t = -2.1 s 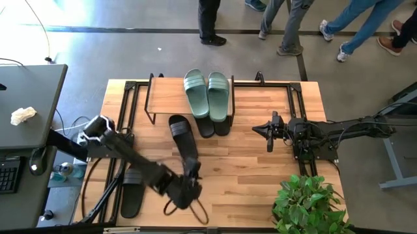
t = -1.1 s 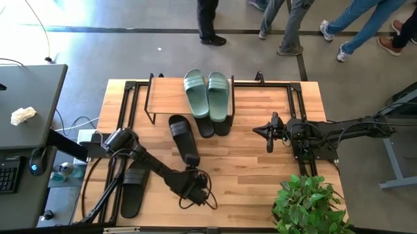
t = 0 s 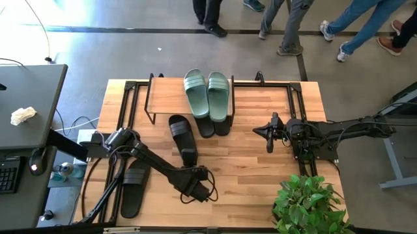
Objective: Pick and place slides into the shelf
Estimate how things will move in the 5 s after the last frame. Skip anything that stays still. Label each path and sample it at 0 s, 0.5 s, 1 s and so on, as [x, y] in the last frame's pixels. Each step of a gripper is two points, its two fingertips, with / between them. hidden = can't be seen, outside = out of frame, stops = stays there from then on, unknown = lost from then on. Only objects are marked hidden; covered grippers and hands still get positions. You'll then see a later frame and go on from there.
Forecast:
black slide with striped strap: [184, 138] [184, 138] [183, 137] [181, 132] [183, 128] [184, 124] [182, 120] [182, 116] [183, 114] stops
robot's left gripper: [194, 161]/[194, 165] [191, 158]/[191, 164] [191, 154]/[191, 161] [184, 151]/[184, 153] [181, 146]/[181, 147] [186, 143]/[186, 144] [183, 140]/[183, 141] [183, 136]/[183, 137] [183, 132]/[183, 134] [183, 131]/[183, 132] [187, 131]/[186, 132]

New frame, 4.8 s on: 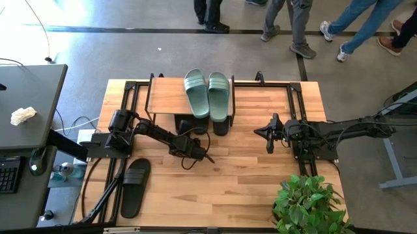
robot's left gripper: [184, 130]/[184, 132] [187, 131]/[187, 132] [188, 128]/[185, 135] [189, 128]/[185, 136] [187, 145]/[184, 155] [186, 179]/[183, 190] [161, 185]/[162, 196] [147, 183]/[148, 193] [139, 181]/[139, 188] [137, 183]/[138, 188] [138, 186]/[138, 194]

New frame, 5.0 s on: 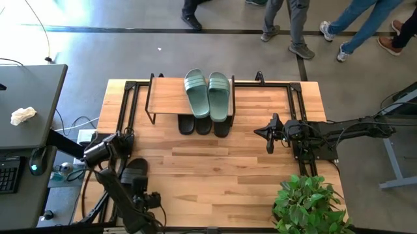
black slide with striped strap: [132, 187] [132, 187] [132, 187] [132, 187] [132, 187] [132, 187] [132, 187] [142, 181] [155, 174] [168, 167] [163, 151]
robot's left gripper: [139, 187]/[138, 194] [163, 195]/[162, 199] [163, 182]/[163, 182] [137, 179]/[136, 179] [136, 180]/[134, 190] [137, 178]/[133, 189] [137, 177]/[135, 184] [140, 178]/[140, 179] [160, 181]/[160, 181] [175, 156]/[175, 156] [166, 141]/[166, 141]

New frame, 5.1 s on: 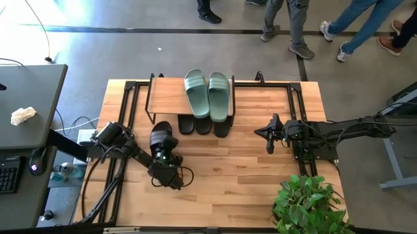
black slide with striped strap: [162, 148] [163, 143] [164, 139] [165, 135] [165, 134] [165, 132] [165, 132] [165, 132] [165, 132] [165, 132] [166, 122]
robot's left gripper: [166, 140]/[166, 140] [170, 134]/[170, 134] [170, 130]/[170, 130] [170, 126]/[170, 126] [172, 120]/[172, 120] [173, 120]/[170, 124] [174, 126]/[170, 133] [174, 171]/[174, 172] [160, 167]/[160, 167] [163, 160]/[163, 160] [165, 147]/[165, 147]

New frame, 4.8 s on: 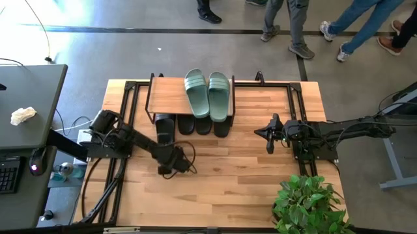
black slide with striped strap: [166, 125] [166, 117] [166, 113] stops
robot's left gripper: [165, 152]/[165, 152] [166, 141]/[166, 141] [167, 137]/[167, 137] [169, 140]/[169, 140] [179, 152]/[179, 153] [192, 182]/[191, 182] [198, 181]/[198, 181] [189, 159]/[189, 159] [177, 142]/[177, 142] [160, 122]/[160, 123] [157, 123]/[157, 123]
robot's right gripper: [254, 132]/[254, 132] [254, 132]/[254, 132] [254, 132]/[254, 132] [254, 132]/[254, 132] [254, 132]/[254, 132] [254, 132]/[254, 132] [254, 132]/[254, 132] [254, 132]/[254, 132] [253, 127]/[253, 127] [289, 114]/[289, 114] [295, 121]/[295, 121]

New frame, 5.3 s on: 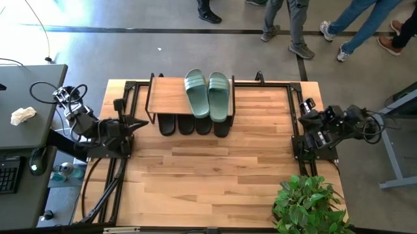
robot's left gripper: [150, 123]/[150, 123] [143, 133]/[143, 133] [130, 129]/[130, 129] [155, 132]/[155, 132] [159, 92]/[159, 92] [141, 92]/[141, 92] [131, 97]/[131, 97] [133, 109]/[133, 109] [155, 131]/[155, 131] [162, 136]/[162, 136] [163, 137]/[163, 137]
robot's right gripper: [298, 119]/[298, 119] [290, 122]/[290, 122] [291, 121]/[291, 121] [267, 118]/[267, 118] [264, 96]/[264, 96] [292, 100]/[292, 100] [300, 105]/[300, 105] [294, 109]/[294, 109] [277, 117]/[277, 117] [270, 119]/[270, 119] [267, 120]/[267, 120]

